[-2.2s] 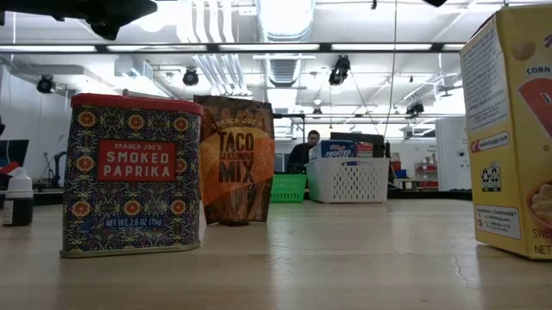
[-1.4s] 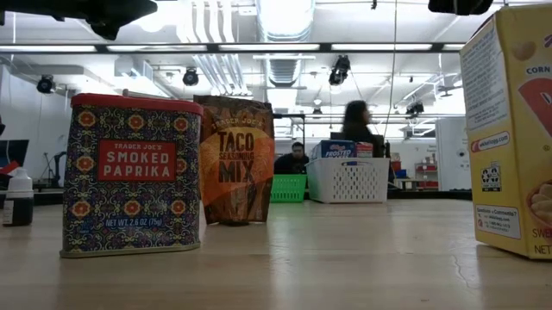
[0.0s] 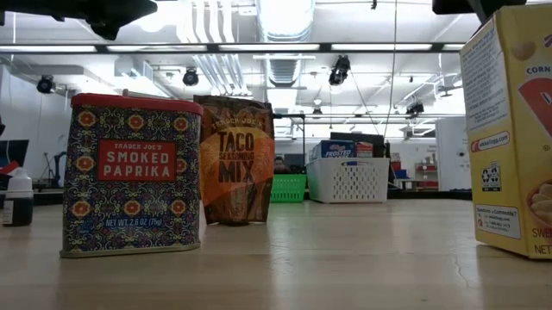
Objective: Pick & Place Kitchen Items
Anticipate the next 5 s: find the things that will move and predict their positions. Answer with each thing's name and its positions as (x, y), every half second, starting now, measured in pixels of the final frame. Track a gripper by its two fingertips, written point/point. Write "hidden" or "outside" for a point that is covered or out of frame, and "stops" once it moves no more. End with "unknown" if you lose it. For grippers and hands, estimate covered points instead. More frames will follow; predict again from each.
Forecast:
yellow Corn Pops cereal box: (542, 132) (542, 132) (542, 132) (542, 132) (540, 133) (538, 134) (535, 135) (532, 133) (515, 123) (473, 109) (425, 98)
robot's right gripper: outside/(504, 35) outside/(508, 45) outside/(513, 64) outside/(519, 108) outside/(514, 134) outside/(518, 133) outside/(522, 131) outside/(525, 129) (550, 84)/(511, 117) (460, 78)/(448, 102) (412, 84)/(413, 97)

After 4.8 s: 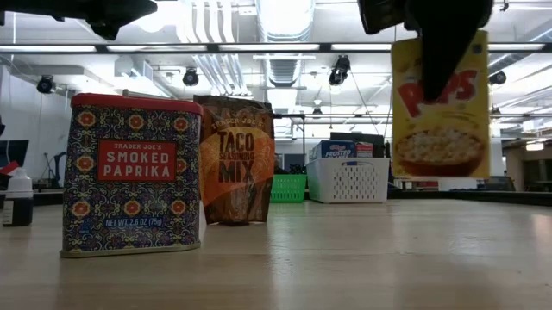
yellow Corn Pops cereal box: (441, 107) (402, 85) (407, 103) (393, 108) (386, 115) (380, 121) (375, 125) (372, 133) (373, 145) (373, 153) (374, 161)
robot's right gripper: (432, 94)/(429, 107) (394, 75)/(400, 87) (396, 96)/(407, 104) (383, 102)/(395, 108) (378, 113)/(392, 119) (370, 120)/(381, 124) (369, 124)/(384, 128) (362, 129)/(374, 132) (362, 142)/(375, 144) (362, 151)/(375, 153) (361, 158)/(376, 160)

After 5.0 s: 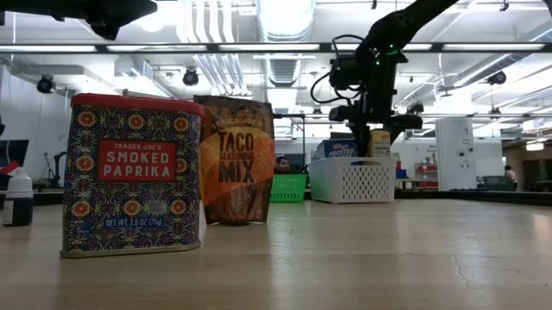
yellow Corn Pops cereal box: (374, 161) (374, 164) (374, 167) (374, 169) (374, 169) (374, 169) (374, 169) (374, 169) (374, 169) (367, 168) (365, 170)
robot's right gripper: (361, 158)/(376, 160) (362, 162)/(375, 164) (361, 164)/(376, 166) (358, 160)/(374, 162) (359, 155)/(376, 157) (359, 139)/(375, 142) (371, 110)/(380, 114) (361, 141)/(364, 142) (355, 169)/(356, 169) (340, 166)/(342, 165) (334, 152)/(335, 152)

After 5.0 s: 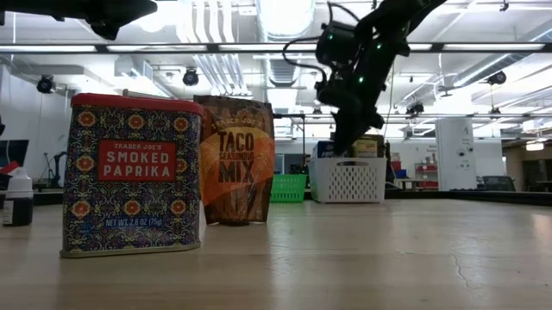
robot's right gripper: (334, 152)/(335, 152) (347, 107)/(347, 107) (363, 51)/(363, 51) (400, 68)/(400, 68) (423, 92)/(423, 92) (426, 83)/(426, 83) stops

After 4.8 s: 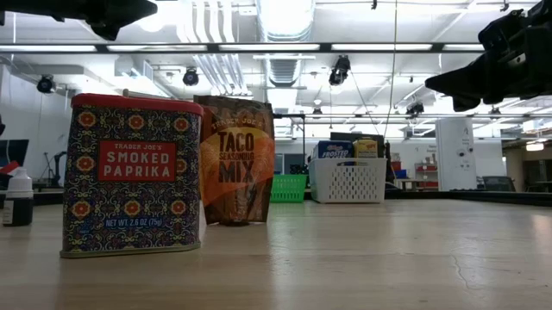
robot's left gripper: outside outside (160, 1)/outside (158, 18)/(157, 17) (158, 18)/(157, 17) (157, 18)/(157, 17) (157, 18)/(157, 17) (158, 17)/(157, 15) (171, 37)/(170, 32) (193, 13)/(190, 4) (224, 37)/(221, 29)
robot's right gripper: (426, 82)/(426, 82) (426, 82)/(426, 82) (426, 82)/(426, 82) (426, 82)/(426, 82) (424, 84)/(424, 84) (427, 104)/(427, 104) stops

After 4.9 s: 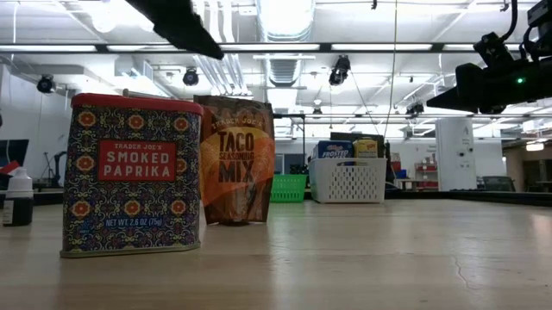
robot's left gripper: (222, 30)/(220, 21) (231, 70)/(227, 62) (240, 86)/(235, 77) (246, 102)/(241, 94) (252, 111)/(247, 105) (258, 124)/(252, 120) (259, 130)/(253, 127) (259, 137)/(253, 134) (259, 136)/(254, 134) (265, 124)/(261, 121) (272, 108)/(272, 105)

